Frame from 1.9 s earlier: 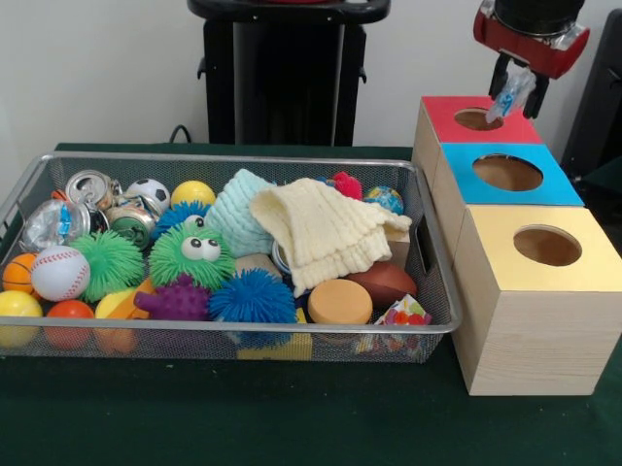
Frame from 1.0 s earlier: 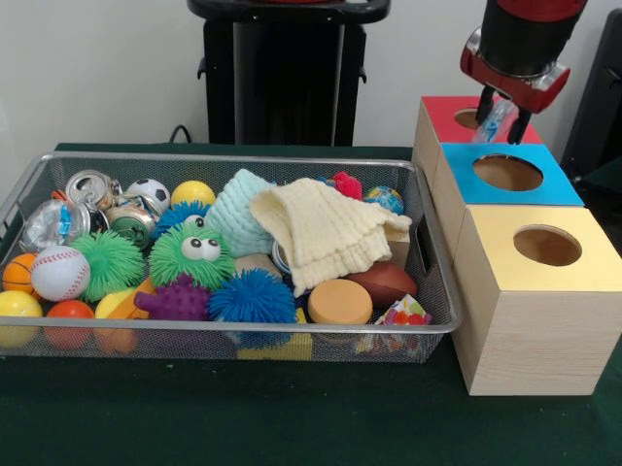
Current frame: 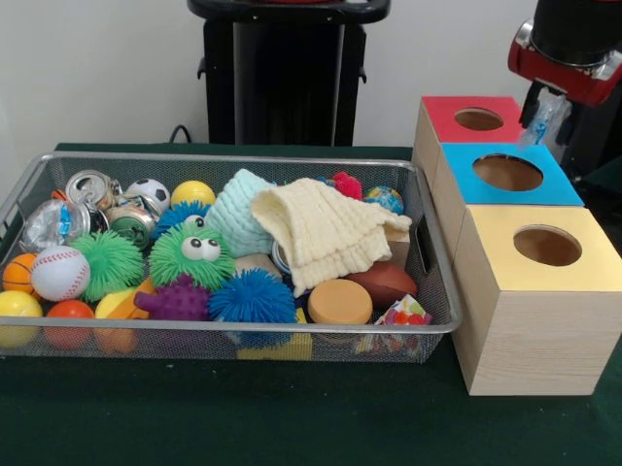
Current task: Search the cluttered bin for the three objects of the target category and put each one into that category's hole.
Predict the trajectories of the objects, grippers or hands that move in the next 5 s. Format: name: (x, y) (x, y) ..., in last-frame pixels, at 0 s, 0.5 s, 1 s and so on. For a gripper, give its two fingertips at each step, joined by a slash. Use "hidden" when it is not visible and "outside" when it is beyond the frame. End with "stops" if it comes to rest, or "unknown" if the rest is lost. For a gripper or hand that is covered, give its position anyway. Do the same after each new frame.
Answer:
crushed plastic bottle: (545, 118) (530, 149) (520, 161) (520, 159) (518, 147) (521, 160) (528, 177) (529, 177) (522, 171) (515, 171) (526, 154)
gripper: (545, 137)/(523, 127) (531, 166)/(508, 155) (522, 176)/(500, 164) (522, 174)/(500, 163) (521, 160)/(499, 149) (524, 166)/(502, 154) (531, 199)/(506, 189) (531, 197)/(506, 187) (522, 185)/(498, 175) (516, 187)/(492, 176) (519, 175)/(495, 164)

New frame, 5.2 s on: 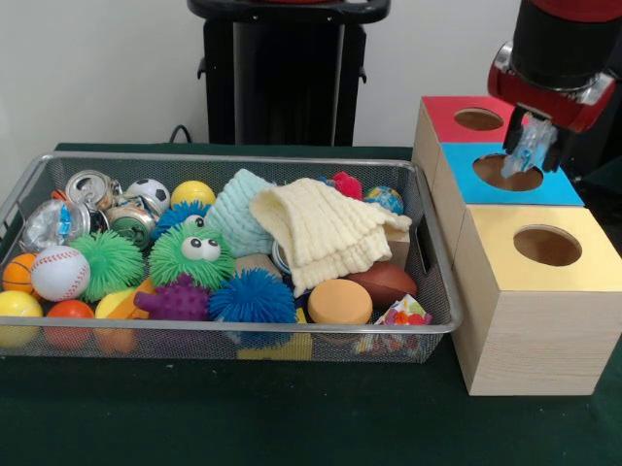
crushed plastic bottle: (531, 147) (564, 95) (549, 103) (534, 113) (534, 115) (524, 117) (513, 117) (510, 127) (523, 128) stops
gripper: (535, 161)/(511, 151) (564, 114)/(538, 105) (550, 122)/(524, 112) (536, 132)/(512, 122) (537, 134)/(512, 123) (526, 136)/(503, 126) (515, 131)/(493, 121) (514, 142)/(492, 132) (525, 146)/(503, 136) stops

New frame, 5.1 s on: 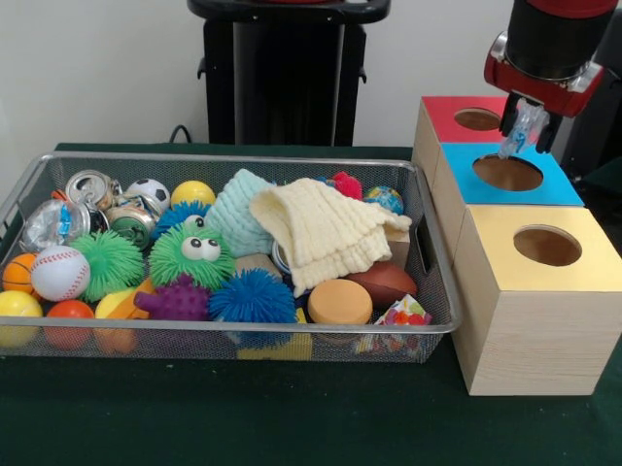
crushed plastic bottle: (523, 128) (516, 130) (515, 129) stops
gripper: (526, 146)/(503, 136) (520, 146)/(497, 136) (517, 146)/(494, 136) stops

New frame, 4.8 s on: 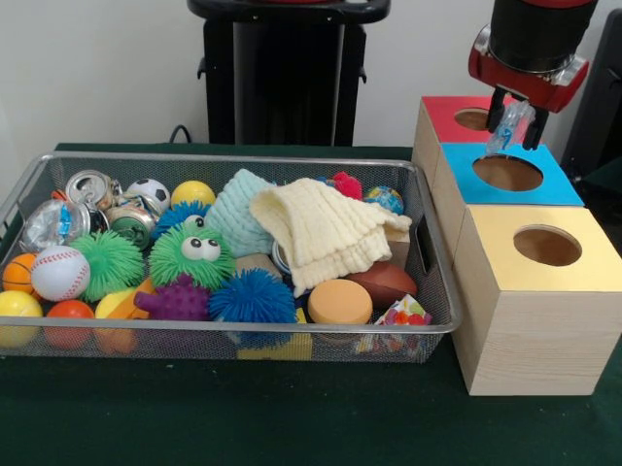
crushed plastic bottle: (510, 126) (513, 124) (514, 125) (515, 125) (515, 126) (504, 152) (499, 163) stops
gripper: (513, 142)/(490, 132) (517, 141)/(494, 132) (518, 142)/(495, 132) (518, 142)/(496, 132) (518, 143)/(495, 133) (523, 146)/(489, 131) (522, 147)/(489, 132) (522, 147)/(489, 132) (519, 158)/(485, 144) (533, 177)/(494, 165) (496, 174)/(457, 161)

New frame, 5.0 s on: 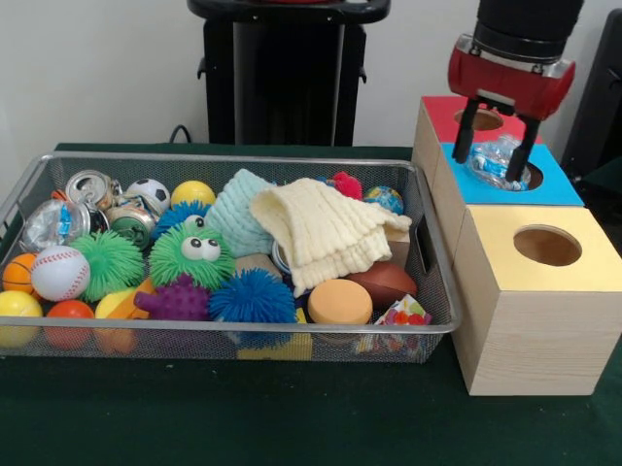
gripper: (496, 174)/(457, 161) (461, 176)/(423, 161) (476, 169)/(438, 155) (490, 153)/(449, 140) (492, 141)/(451, 129) (487, 130)/(447, 118) (494, 114)/(456, 103) (528, 107)/(488, 97) (532, 105)/(492, 96) (522, 105)/(483, 95) (526, 98)/(486, 89)

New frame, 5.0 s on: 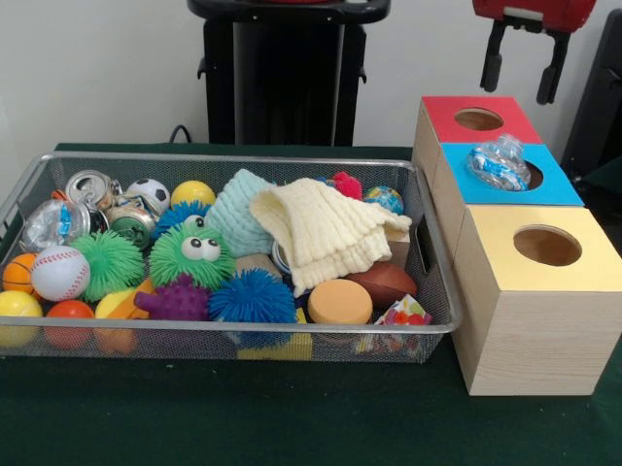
gripper: (526, 98)/(486, 89) (526, 97)/(485, 88) (528, 88)/(487, 80) (502, 80)/(502, 80) (502, 80)/(502, 80) (490, 90)/(490, 90) (480, 113)/(480, 113) (512, 107)/(512, 107) (534, 94)/(534, 94) (497, 16)/(497, 16) (451, 35)/(451, 35)

